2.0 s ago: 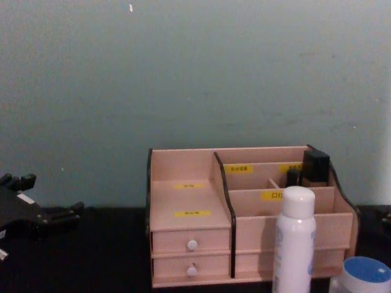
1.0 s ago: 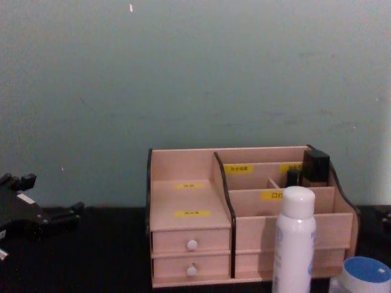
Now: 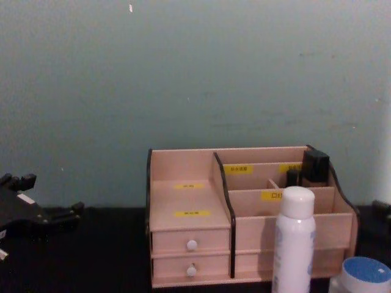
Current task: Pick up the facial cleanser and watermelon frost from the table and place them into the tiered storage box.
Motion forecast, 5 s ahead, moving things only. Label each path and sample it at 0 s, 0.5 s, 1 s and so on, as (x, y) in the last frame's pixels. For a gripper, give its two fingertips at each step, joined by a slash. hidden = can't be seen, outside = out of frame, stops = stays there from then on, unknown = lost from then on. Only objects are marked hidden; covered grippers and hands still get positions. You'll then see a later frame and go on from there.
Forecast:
white spray bottle: (294, 247) (294, 247) (294, 247) (294, 247) (294, 247) (294, 247) (294, 247) (294, 247) (298, 245) (298, 245) (300, 232)
robot's right gripper: (378, 208)/outside (327, 240)/(365, 208) (303, 251)/(340, 221) (292, 250)/(329, 223) (282, 250)/(318, 224) (274, 248)/(310, 225) (272, 251)/(308, 229) (272, 251)/(308, 229) (277, 247)/(301, 232) (279, 246)/(300, 233) (280, 232)/(301, 219)

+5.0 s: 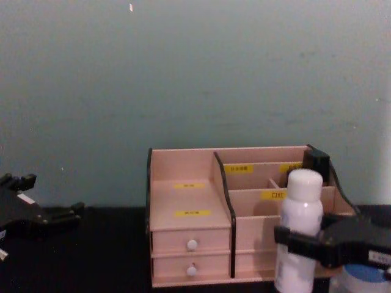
white spray bottle: (300, 232) (293, 160) (280, 127) (270, 129) (264, 139) (259, 150) (259, 165) (259, 170) (260, 172) stops
robot's right gripper: (280, 232)/(301, 219) (274, 160)/(296, 151) (263, 125)/(285, 119) (254, 128)/(275, 122) (245, 135)/(266, 129) (243, 147)/(264, 141) (244, 165)/(264, 158) (244, 167)/(265, 161) (240, 168)/(268, 159) (238, 169)/(272, 158) (241, 155)/(277, 144)

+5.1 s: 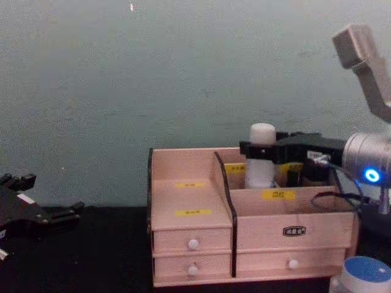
robot's right gripper: (244, 148)/(279, 137) (277, 132)/(314, 121) (339, 179)/(376, 162) (369, 248)/outside (368, 278)/outside (363, 281)/outside (357, 286)/outside (356, 287)/outside (354, 290)/(390, 269) stops

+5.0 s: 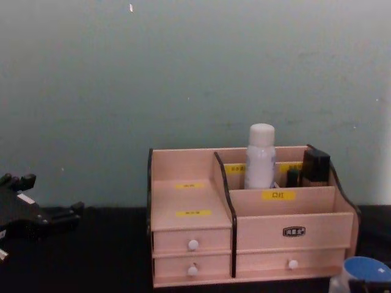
frosted jar with blue lid: (364, 289) (362, 289) (362, 289) (351, 276) (341, 264) (320, 241) (284, 208) (251, 189) (226, 179) (209, 179) (198, 185)
robot's right gripper: (355, 288)/(387, 269) (358, 286)/(384, 271) (358, 286)/(384, 271) (357, 282)/(382, 267) (347, 265)/(370, 251) (316, 233)/(338, 219) (280, 198)/(303, 185) (246, 175)/(268, 163) (221, 172)/(243, 160) (202, 171)/(225, 160) (191, 178)/(213, 167)

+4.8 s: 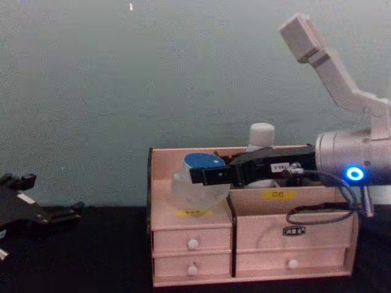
frosted jar with blue lid: (201, 183) (192, 187) (192, 187) stops
robot's right gripper: (195, 175)/(217, 164) (185, 180)/(207, 169) (185, 180)/(207, 170) (184, 181)/(206, 171) (184, 182)/(206, 172) (181, 183)/(210, 170) (180, 183)/(211, 169) (204, 150)/(236, 137) (299, 161)/(330, 151) outside outside

